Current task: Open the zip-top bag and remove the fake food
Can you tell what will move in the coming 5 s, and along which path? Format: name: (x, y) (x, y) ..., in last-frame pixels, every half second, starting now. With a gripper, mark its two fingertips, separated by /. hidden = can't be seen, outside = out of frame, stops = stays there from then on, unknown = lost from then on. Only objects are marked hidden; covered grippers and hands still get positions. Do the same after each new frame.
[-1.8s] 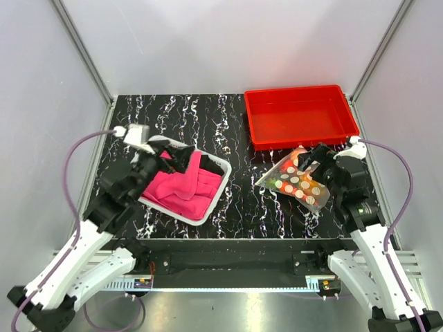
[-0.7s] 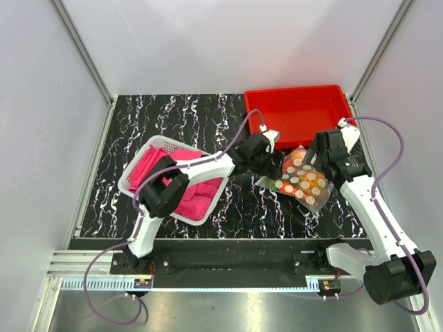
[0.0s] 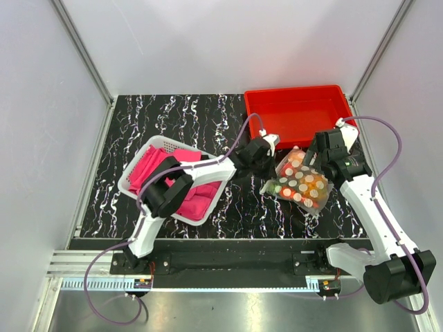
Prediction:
polka-dot zip-top bag: (300, 181) (303, 191) (306, 199) (306, 198) (307, 198) (293, 190) (275, 183) (261, 182) (253, 178) (256, 189) (256, 187)
red toy pepper: (288, 171) (287, 188) (286, 199) (287, 199) (288, 199) (278, 189) (265, 180) (255, 180) (251, 178) (251, 187) (249, 188)
toy peach: (298, 159) (287, 173) (280, 183) (281, 182) (284, 181) (280, 171) (274, 161) (266, 163) (266, 165) (267, 177) (266, 177)
toy pineapple: (310, 183) (313, 187) (315, 190) (315, 189) (318, 189) (305, 189) (286, 189) (270, 189) (258, 187) (264, 198) (264, 195)
orange toy carrot: (298, 197) (314, 205) (325, 210) (326, 209) (326, 210) (306, 209) (280, 208) (267, 210) hidden (249, 208) (250, 205)
green toy vegetable: (273, 188) (289, 209) (300, 223) (301, 223) (300, 223) (281, 213) (256, 203) (239, 200) (230, 193) (227, 198) (228, 197)
robot's left gripper: (276, 177)/(276, 177) (277, 199)/(293, 207) (262, 182)/(269, 181) (269, 191)/(276, 190) (276, 191)/(278, 191) (276, 176)/(276, 176) (255, 163)/(255, 163) (256, 158)/(256, 158) (256, 163)/(256, 163) (254, 169)/(254, 169) (256, 164)/(256, 171)
robot's right gripper: (312, 161)/(336, 171) (296, 162)/(320, 169) (294, 161)/(317, 168) (294, 161)/(317, 167) (293, 159)/(316, 165) (290, 161)/(313, 167) (280, 151)/(302, 150) (273, 156)/(291, 148) (270, 164)/(286, 151) (265, 165)/(272, 156) (266, 164)/(266, 164)

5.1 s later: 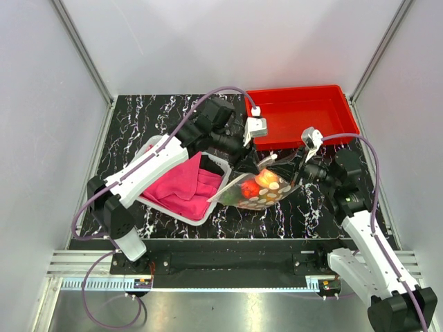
red toy pepper: (251, 188) (249, 190) (248, 191) (248, 191) (248, 191) (248, 191) (252, 189) (258, 187) (261, 189) (257, 191) (252, 193)
toy peach: (267, 178) (268, 181) (268, 183) (268, 184) (268, 184) (268, 185) (272, 183) (276, 179) (277, 176) (273, 178) (269, 182)
orange toy carrot: (252, 205) (250, 207) (249, 207) (249, 207) (249, 207) (249, 207) (253, 206) (257, 208) (256, 214) (250, 215) (246, 212)
green toy vegetable: (230, 197) (228, 196) (227, 196) (227, 196) (227, 196) (227, 196) (231, 192) (237, 196) (239, 205) (233, 206) (228, 205)
robot's left gripper: (259, 163)/(260, 172) (267, 167)/(267, 167) (267, 163)/(267, 174) (269, 153)/(271, 165) (273, 155)/(276, 171) (275, 161)/(275, 161) (273, 163)/(273, 163) (242, 182)/(242, 182) (224, 204)/(224, 204) (221, 190)/(229, 201) (232, 166)/(237, 171)
robot's right gripper: (267, 165)/(267, 165) (267, 169)/(272, 161) (268, 166)/(268, 166) (268, 167)/(268, 167) (268, 168)/(268, 168) (268, 168)/(268, 168) (273, 167)/(273, 167) (278, 159)/(278, 159) (280, 155)/(280, 155) (272, 160)/(272, 160) (267, 165)/(267, 165)

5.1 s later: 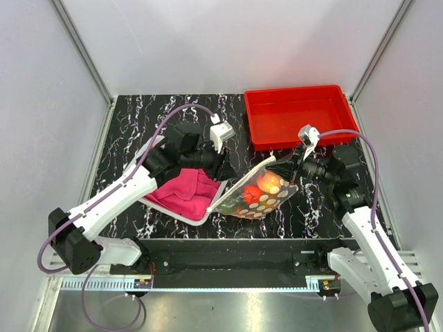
polka-dot zip-top bag: (258, 192) (258, 192) (257, 195) (258, 195) (252, 194) (257, 196) (251, 196) (251, 197) (252, 199) (249, 202) (245, 204)
red toy pepper: (252, 194) (252, 194) (254, 196) (256, 197) (258, 193) (264, 196) (263, 196) (265, 195) (267, 196) (269, 199) (269, 201)
toy peach: (269, 182) (269, 182) (269, 182) (270, 183) (263, 175) (267, 176) (259, 178) (257, 180) (259, 183) (259, 187) (258, 188)
toy pineapple: (265, 201) (265, 201) (263, 204) (262, 205) (244, 204) (247, 205) (237, 204) stops
orange toy carrot: (246, 212) (246, 212) (247, 215) (248, 215) (245, 223) (248, 226) (239, 222) (239, 221) (241, 222) (240, 223) (236, 221)
green toy vegetable: (228, 205) (228, 206) (232, 213) (234, 214) (248, 219) (254, 222) (253, 218) (255, 217) (257, 218) stops
robot's left gripper: (234, 169)/(238, 175) (235, 176)/(240, 182) (240, 185)/(245, 194) (248, 191)/(249, 193) (251, 185)/(251, 185) (256, 186)/(256, 186) (246, 180)/(246, 180) (247, 179)/(247, 179) (252, 181)/(252, 181) (253, 182)/(253, 182) (257, 184)/(257, 184)
robot's right gripper: (266, 165)/(266, 165) (266, 165)/(266, 165) (266, 165)/(266, 165) (266, 166)/(266, 166) (276, 163)/(291, 164) (274, 182)/(285, 187) (287, 191)/(287, 191) (285, 185)/(295, 187) (260, 188)/(273, 190) (259, 195)/(277, 197) (257, 201)/(274, 205)

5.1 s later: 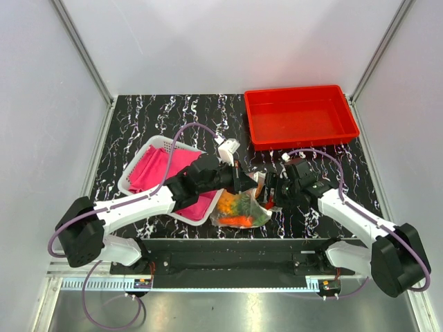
red toy pepper: (269, 201) (265, 197) (267, 185) (280, 154) (280, 131) (286, 122) (292, 113) stops
green toy vegetable: (260, 219) (257, 220) (254, 222) (253, 223) (254, 225) (254, 225) (254, 225) (257, 225) (260, 225) stops
robot's left gripper: (257, 184)/(257, 184) (257, 185)/(257, 185) (253, 186)/(253, 186) (249, 185)/(249, 185) (251, 189)/(251, 189) (252, 189)/(252, 189) (252, 188)/(252, 188) (257, 191)/(257, 191) (262, 193)/(262, 193) (266, 195)/(266, 195) (261, 190)/(261, 190)
robot's right gripper: (257, 201)/(272, 204) (264, 198)/(267, 199) (270, 186)/(274, 186) (284, 154)/(289, 155) (281, 130)/(288, 131) (276, 140)/(295, 145) (265, 188)/(276, 191) (254, 191)/(267, 199) (253, 187)/(266, 198) (248, 186)/(258, 193) (258, 189)/(266, 194)

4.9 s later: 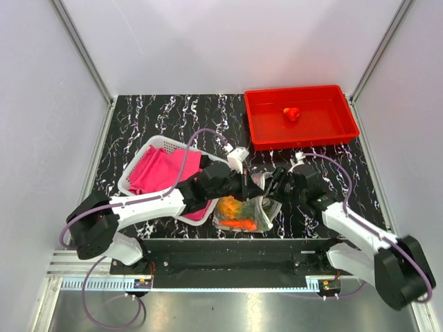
polka-dot zip-top bag: (246, 205) (246, 204) (246, 204) (246, 205) (246, 205) (246, 205) (246, 205) (245, 206) (247, 206) (258, 205) (268, 204)
toy peach: hidden (263, 196) (279, 146) (284, 118) (273, 128) (262, 127) stops
toy pineapple: (236, 207) (234, 206) (233, 206) (233, 207) (233, 207) (233, 207) (233, 207) (233, 207) (239, 207) (259, 204) (281, 191)
orange toy carrot: (237, 224) (234, 223) (234, 223) (235, 223) (235, 223) (235, 223) (234, 223) (233, 223) (236, 223) (245, 222) (254, 222)
green toy vegetable: (262, 224) (256, 225) (255, 225) (257, 225) (257, 225) (257, 225) (257, 226) (255, 227) (259, 226) (271, 225) (280, 220)
robot's left gripper: (263, 191)/(263, 191) (252, 188)/(252, 188) (252, 190)/(252, 190) (256, 191)/(256, 191) (257, 192)/(257, 192) stops
robot's right gripper: (256, 188)/(265, 193) (263, 195)/(272, 200) (277, 144)/(292, 147) (282, 116)/(294, 120) (277, 123)/(295, 130) (276, 172)/(291, 177) (266, 199)/(274, 202) (259, 206)/(265, 209) (264, 205)/(264, 205) (276, 188)/(276, 188) (290, 162)/(290, 162)

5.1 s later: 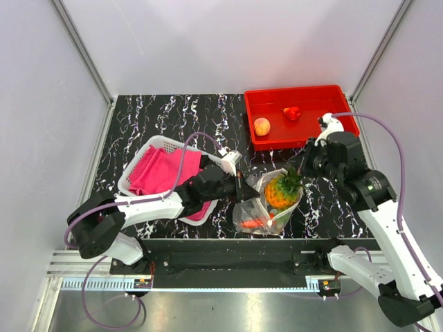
polka-dot zip-top bag: (269, 204) (256, 205) (256, 205) (256, 205) (254, 205) (272, 199) (278, 194) (276, 191) (274, 192) (265, 189) (269, 190)
toy pineapple: (283, 190) (278, 205) (277, 205) (275, 205) (274, 200) (283, 185) (277, 172) (269, 172) (264, 144) (292, 115) (311, 117)
orange toy carrot: (255, 222) (240, 214) (240, 215) (240, 215) (240, 216) (265, 216) (282, 209) (283, 206) hidden (264, 214) (268, 213)
green toy vegetable: (280, 220) (258, 230) (258, 230) (259, 230) (261, 229) (285, 219) (293, 206) (291, 206) (282, 214) (278, 210) (284, 210)
robot's left gripper: (259, 194)/(259, 194) (259, 196)/(259, 196) (260, 197)/(260, 197) (262, 196)/(262, 196) (262, 196)/(262, 196) (262, 195)/(262, 195) (262, 194)/(262, 194) (262, 193)/(262, 193) (261, 193)/(261, 193) (254, 185)/(254, 185) (259, 188)/(259, 188)
robot's right gripper: (291, 160)/(291, 160) (286, 126)/(286, 126) (281, 183)/(304, 189) (274, 189)/(294, 196) (281, 186)/(281, 186) (291, 171)/(291, 171) (284, 153)/(284, 153) (273, 157)/(273, 157) (279, 129)/(279, 129) (305, 102)/(305, 102) (321, 105)/(324, 108)

